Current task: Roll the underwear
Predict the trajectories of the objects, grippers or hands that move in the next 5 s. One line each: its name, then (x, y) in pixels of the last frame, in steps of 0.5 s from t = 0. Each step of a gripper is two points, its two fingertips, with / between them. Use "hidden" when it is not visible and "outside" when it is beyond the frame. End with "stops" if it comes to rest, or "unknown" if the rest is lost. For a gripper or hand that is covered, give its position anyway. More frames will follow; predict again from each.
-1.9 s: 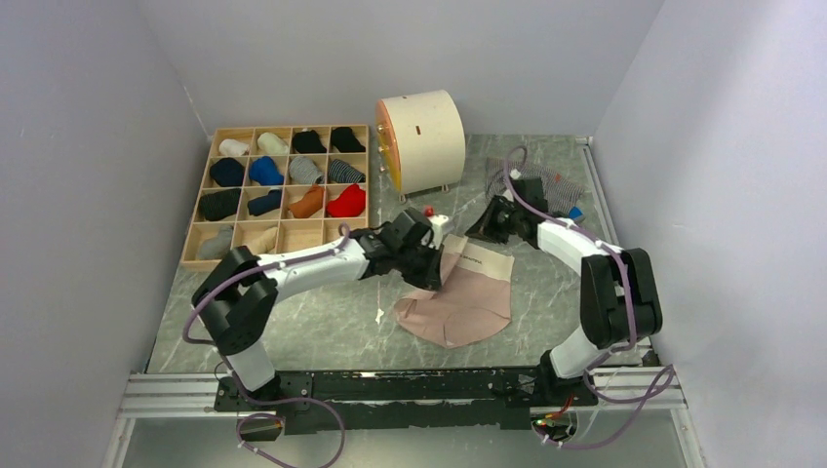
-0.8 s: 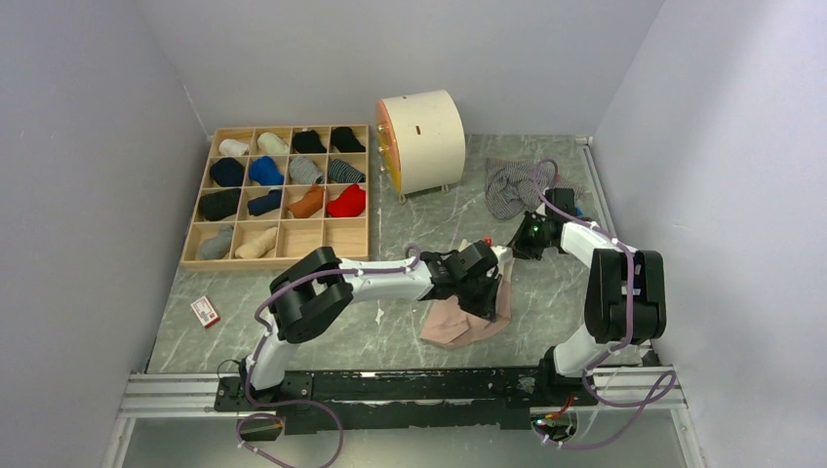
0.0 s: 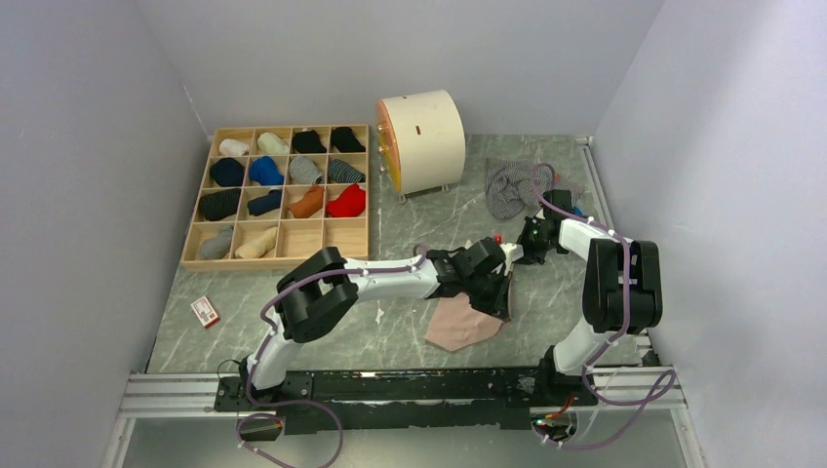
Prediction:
robot's left gripper: (508, 320)/(508, 320) (491, 332)/(505, 339) (424, 298)/(445, 307) (415, 310)/(436, 319) (415, 310)/(435, 318) (413, 309)/(433, 315) (416, 316)/(435, 323) (429, 333)/(442, 339) (430, 334)/(431, 334) (401, 341)/(401, 341) (369, 335)/(388, 344)
robot's right gripper: (509, 259)/(510, 260) (514, 252)/(521, 256) (514, 249)/(531, 261) (513, 290)/(525, 301) (513, 302)/(519, 307) (516, 304)/(518, 305) (516, 297)/(528, 309) (518, 274)/(531, 285) (509, 269)/(523, 279) (502, 268)/(517, 280) (489, 278)/(501, 287)

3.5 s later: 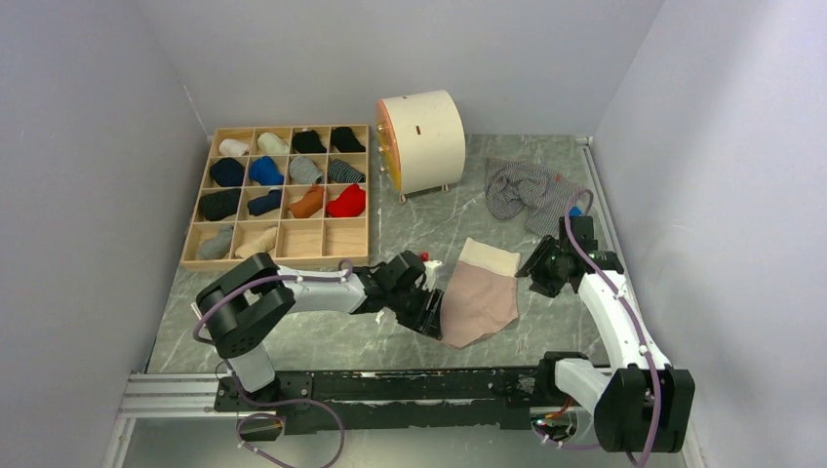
robot's left gripper: (428, 332)/(441, 337) (431, 334)/(432, 334) (403, 340)/(403, 340) (371, 336)/(390, 345) (401, 315)/(417, 326) (449, 328)/(468, 347) (474, 336)/(490, 354) (471, 335)/(483, 349) (477, 338)/(479, 341) (476, 338)/(476, 338) (467, 326)/(467, 326)
robot's right gripper: (518, 274)/(531, 286) (510, 269)/(523, 279) (503, 268)/(518, 279) (490, 278)/(503, 287) (489, 278)/(497, 283) (494, 279)/(498, 282) (496, 281)/(497, 282) (496, 282)/(497, 282) (496, 282)/(497, 282) (497, 277)/(497, 278) (496, 266)/(497, 266)

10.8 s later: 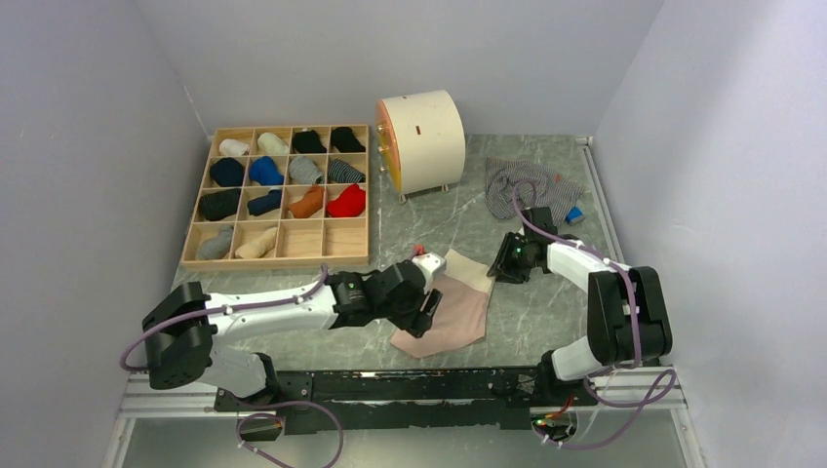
robot's left gripper: (411, 311)/(431, 325) (465, 327)/(485, 348) (474, 326)/(487, 339) (473, 327)/(484, 337) (477, 330)/(477, 330) (471, 327)/(471, 327) (474, 324)/(474, 324) (474, 322)/(474, 322) (475, 322)/(475, 322) (478, 325)/(486, 332) (477, 330)/(487, 340)
robot's right gripper: (489, 273)/(497, 278) (491, 276)/(495, 278) (490, 277)/(493, 278) (491, 277)/(494, 278) (491, 277)/(494, 279) (490, 261)/(501, 267) (490, 271)/(502, 279) (481, 290)/(494, 301) (478, 291)/(484, 299) stops

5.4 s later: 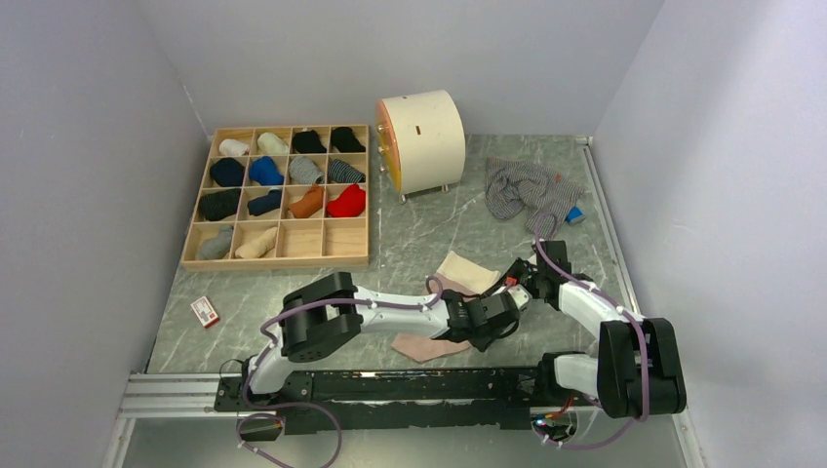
pink underwear with cream waistband: (448, 310) (450, 308) (452, 306) (453, 305) (455, 303) (456, 301) (458, 299) (459, 297) (461, 295) stops
robot's left gripper: (478, 330)/(487, 339) (480, 332)/(480, 332) (475, 332)/(475, 332) (475, 329)/(475, 329) (470, 317)/(482, 326) (419, 280)/(441, 290) (389, 289)/(413, 295) (419, 254)/(442, 264) (426, 259)/(448, 268) (409, 317)/(431, 328) (419, 323)/(437, 330)
robot's right gripper: (483, 294)/(485, 296) (483, 285)/(490, 293) (484, 281)/(491, 287) (492, 279)/(493, 280) (490, 270)/(491, 270) (477, 251)/(479, 251) (464, 245)/(466, 245) (493, 256)/(499, 258) (494, 252)/(514, 261) (490, 293)/(508, 305) (490, 293)/(509, 305)

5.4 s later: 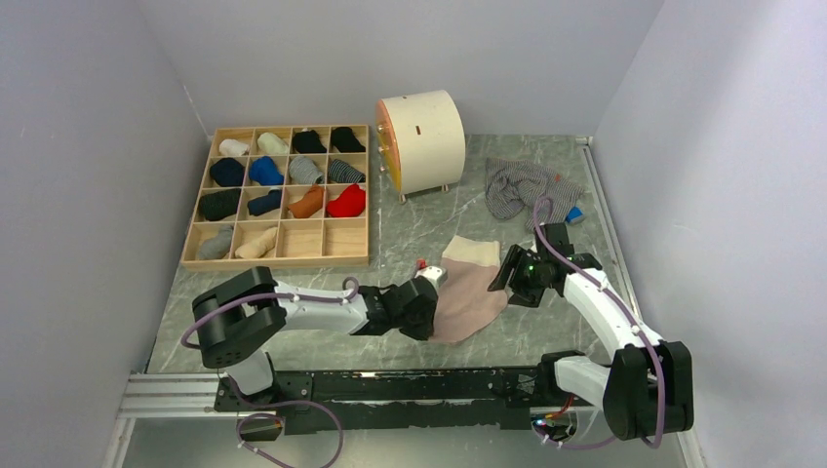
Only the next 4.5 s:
pink underwear with cream waistband: (465, 290) (461, 297) (457, 304) (454, 311) (453, 311) (451, 309) (443, 301) stops
robot's left gripper: (430, 331)/(432, 332) (417, 352)/(417, 352) (398, 336)/(419, 347) (417, 270)/(437, 277) (435, 262)/(443, 265) (428, 257)/(429, 257) (406, 252)/(421, 255) (404, 238)/(425, 243) (395, 250)/(415, 255) (393, 254)/(412, 259)
robot's right gripper: (490, 288)/(509, 299) (491, 282)/(510, 293) (486, 278)/(502, 287) (482, 269)/(489, 273) (481, 268)/(487, 272) (476, 254)/(492, 263) (475, 272)/(490, 281) (475, 295)/(486, 302) (471, 299)/(478, 302) (475, 296)/(475, 296)

